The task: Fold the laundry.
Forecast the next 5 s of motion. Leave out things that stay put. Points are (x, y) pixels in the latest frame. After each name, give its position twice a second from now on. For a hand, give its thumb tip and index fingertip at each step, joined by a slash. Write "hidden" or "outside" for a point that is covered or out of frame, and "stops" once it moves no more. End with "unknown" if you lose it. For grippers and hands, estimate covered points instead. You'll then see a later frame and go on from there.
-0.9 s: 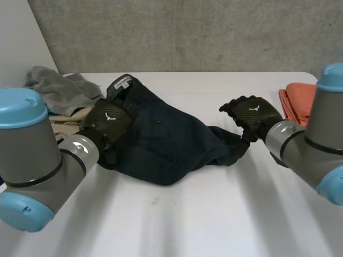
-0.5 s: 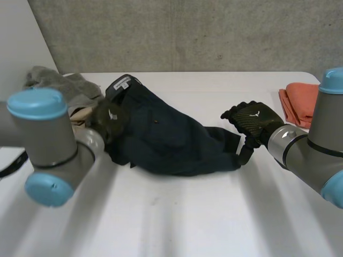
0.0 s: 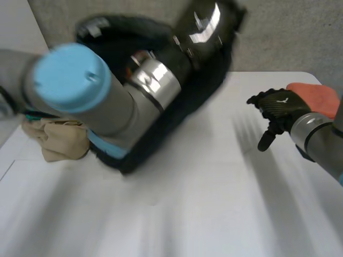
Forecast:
dark navy shorts: (153, 88) (178, 151) (174, 150) (179, 143) (206, 134) (205, 130) (205, 126) (204, 83) (200, 60) (192, 73) (188, 138)
left hand: (227, 51)/(242, 13) (156, 147)/(185, 108) (109, 154)/(128, 119) (113, 160)/(133, 115) (145, 169)/(166, 120) (153, 160)/(169, 123) (161, 150)/(173, 126) (138, 45)/(150, 25) outside outside (126, 172)/(141, 142)
right hand: (262, 148)/(248, 102) (251, 169)/(220, 125) (211, 169)/(185, 133) (215, 114)/(207, 87) (259, 106)/(257, 68) (258, 127)/(252, 92) (257, 148)/(247, 115) (293, 64)/(276, 41) outside outside (270, 157)/(255, 143)

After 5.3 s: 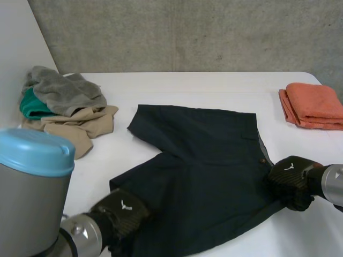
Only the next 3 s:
dark navy shorts: (193, 179) (191, 179) (191, 179) (190, 176) (195, 157) (194, 159) (193, 161)
left hand: (129, 246)/(150, 215) (136, 147)/(153, 121) (139, 145)/(152, 129) (127, 161)/(140, 132) (131, 256)/(167, 202) (133, 225)/(155, 186) (134, 206)/(148, 177)
right hand: (289, 205)/(268, 181) (280, 202)/(254, 175) (277, 203)/(251, 175) (273, 198)/(248, 172) (274, 165)/(264, 148) stops

